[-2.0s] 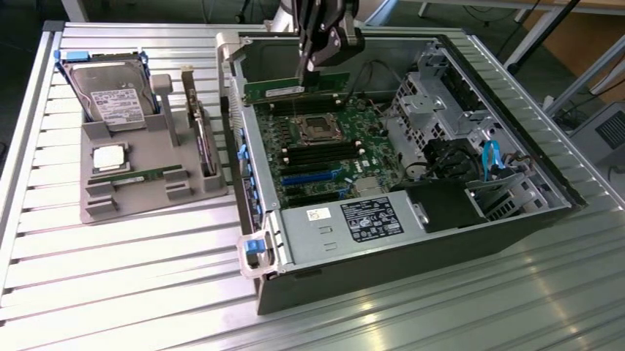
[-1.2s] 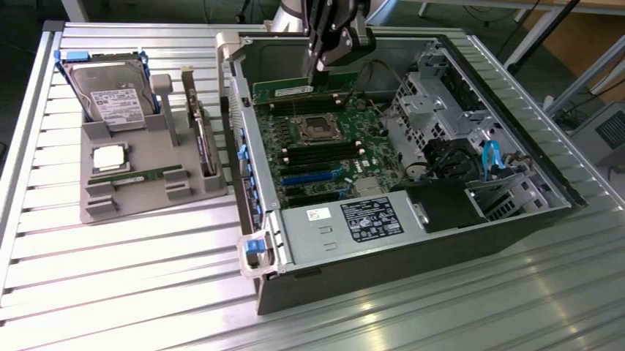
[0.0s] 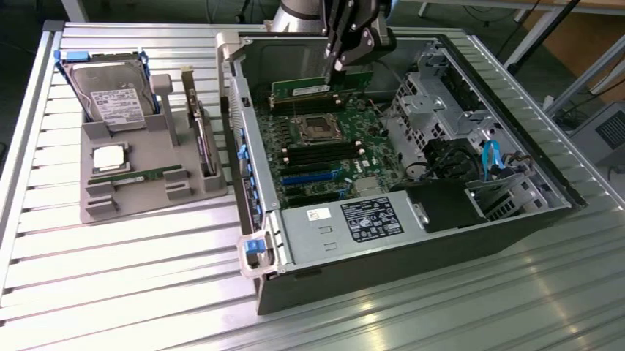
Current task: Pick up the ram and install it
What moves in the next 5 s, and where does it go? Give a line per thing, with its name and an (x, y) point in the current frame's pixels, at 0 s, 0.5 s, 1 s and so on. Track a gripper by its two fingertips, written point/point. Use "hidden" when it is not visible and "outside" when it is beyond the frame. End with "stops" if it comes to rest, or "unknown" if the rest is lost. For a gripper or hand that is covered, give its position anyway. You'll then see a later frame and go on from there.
green RAM stick: (322, 87) (330, 87) (337, 87) (346, 86) (359, 85) (370, 84) (379, 84) (388, 83) (396, 83) (405, 82) (397, 68)
black robot gripper: (333, 86)/(331, 82) (342, 86)/(340, 82) (349, 85)/(347, 82) (358, 85)/(356, 81) (371, 84)/(369, 80) (381, 83)/(380, 79) (391, 83)/(389, 79) (399, 82)/(397, 78) (408, 82)/(405, 78) (418, 81)/(415, 77) (409, 68)/(407, 64)

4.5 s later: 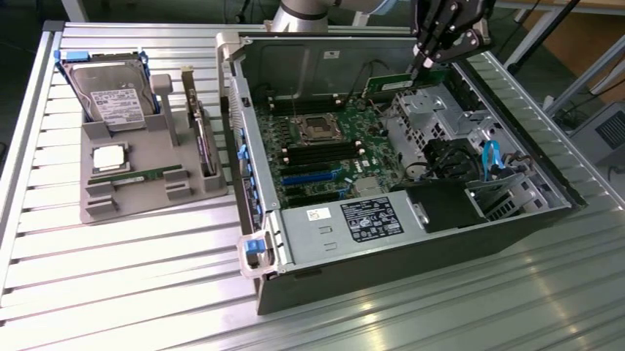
green RAM stick: (405, 82) (397, 68) (392, 59) (392, 59) (392, 59) (381, 62) (368, 65) (356, 68) (343, 71) (338, 75) (334, 79)
black robot gripper: (418, 81)/(415, 77) (409, 68)/(407, 64) (403, 59)/(401, 56) (403, 59)/(401, 56) (403, 59)/(401, 56) (393, 62)/(391, 58) (379, 65)/(377, 61) (366, 67)/(364, 63) (353, 70)/(351, 66) (348, 74)/(346, 70) (344, 78)/(342, 74)

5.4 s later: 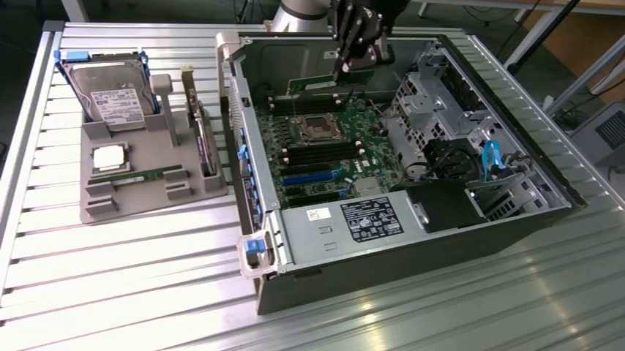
green RAM stick: (331, 83) (330, 87) (329, 90) (327, 93) (326, 96) (325, 100) (323, 105) (323, 109) (327, 112) (335, 117) (338, 126)
black robot gripper: (341, 82)/(339, 78) (340, 86)/(338, 82) (338, 89)/(336, 85) (337, 92)/(335, 88) (336, 95)/(334, 92) (334, 100)/(333, 96) (333, 105)/(331, 101) (332, 109)/(330, 105) (335, 112)/(333, 108) (344, 117)/(342, 113) (347, 127)/(345, 123)

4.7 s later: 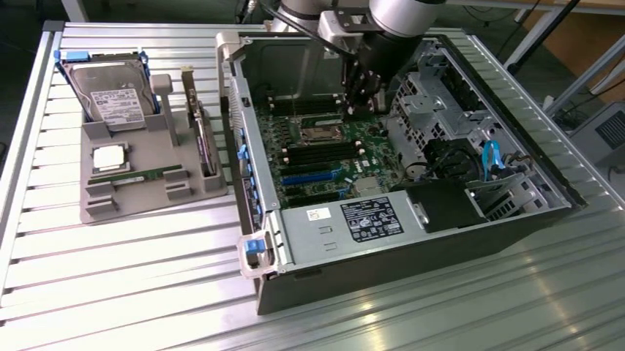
green RAM stick: (338, 121) (338, 130) (337, 136) (336, 140) (333, 145) (328, 148) (329, 142) (328, 145) (328, 147) stops
black robot gripper: (347, 122)/(345, 118) (347, 131)/(345, 127) (346, 137)/(344, 133) (344, 140)/(342, 137) (341, 145)/(339, 141) (337, 147)/(335, 143) (338, 142)/(336, 138) (337, 145)/(335, 141) (337, 147)/(335, 143) stops

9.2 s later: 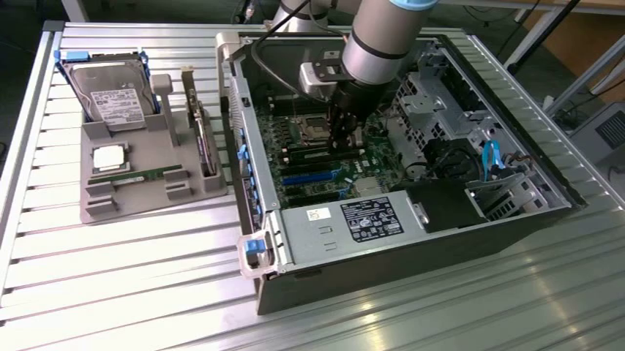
black robot gripper: (332, 154)/(330, 150) (332, 154)/(330, 150) (332, 154)/(330, 150) (332, 154)/(330, 150) (332, 154)/(330, 150) (332, 154)/(330, 150) (332, 154)/(330, 150) (332, 154)/(330, 150) (332, 154)/(330, 148) (336, 154)/(333, 144) (353, 148)/(349, 139)

